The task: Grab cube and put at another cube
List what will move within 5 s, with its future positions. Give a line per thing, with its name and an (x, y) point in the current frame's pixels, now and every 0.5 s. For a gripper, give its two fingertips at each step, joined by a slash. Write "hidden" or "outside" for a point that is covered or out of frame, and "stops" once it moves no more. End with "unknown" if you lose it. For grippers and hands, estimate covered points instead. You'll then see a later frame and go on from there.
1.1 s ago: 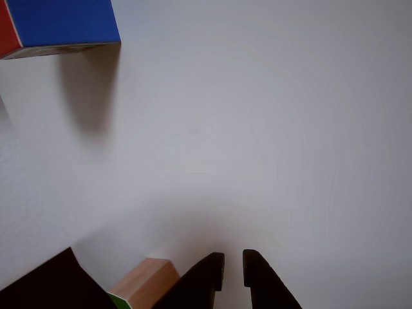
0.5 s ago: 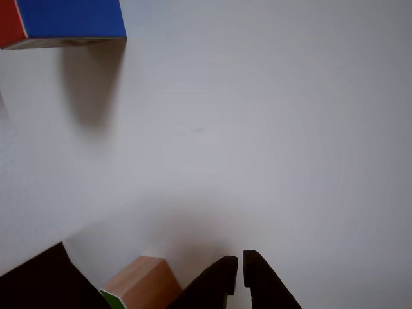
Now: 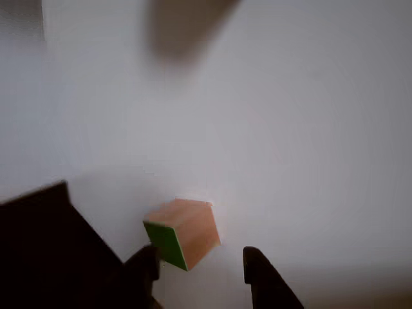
wooden cube with green face: (182, 232) (169, 195) (145, 207) (143, 252) (138, 286) (175, 283) (175, 283) (175, 283) (175, 283) (175, 283) (169, 274)
black gripper: (153, 247)/(249, 247) (36, 267)/(249, 247) (21, 270)/(249, 247) (15, 272)/(249, 247) (48, 261)/(249, 247) (89, 264)/(249, 247) (89, 264)/(249, 247) (89, 264)/(249, 247) (89, 264)/(249, 247) (88, 264)/(249, 247) (74, 265)/(249, 247)

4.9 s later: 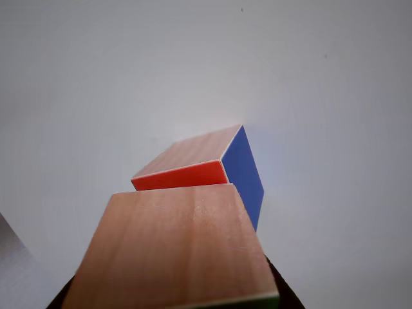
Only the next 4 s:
wooden cube with green face: (173, 280) (154, 248) (203, 39) (147, 22) (100, 0) hidden hidden (0, 23) (0, 23)
black gripper: (86, 264)/(249, 247) (25, 268)/(249, 247) (34, 267)/(248, 248) (53, 263)/(248, 248) (141, 258)/(247, 250) (234, 259)/(248, 252) stops

